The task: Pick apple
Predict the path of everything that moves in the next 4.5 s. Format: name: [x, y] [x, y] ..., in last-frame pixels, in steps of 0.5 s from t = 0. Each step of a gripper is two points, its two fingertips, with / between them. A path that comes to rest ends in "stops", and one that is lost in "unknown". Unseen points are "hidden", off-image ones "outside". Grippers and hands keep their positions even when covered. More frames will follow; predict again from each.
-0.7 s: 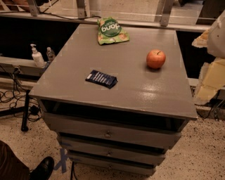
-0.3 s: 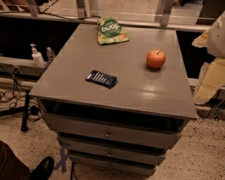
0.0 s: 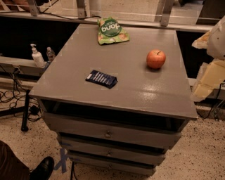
robot gripper: [194, 99]/[193, 45] [189, 91]/[195, 46] [181, 85]/[192, 49] [171, 79]/[186, 52] [162, 73]/[180, 52] [154, 70]/[172, 52] [148, 67]/[162, 52] [145, 63]/[155, 51] [145, 59]/[152, 50] [146, 57]/[150, 50]

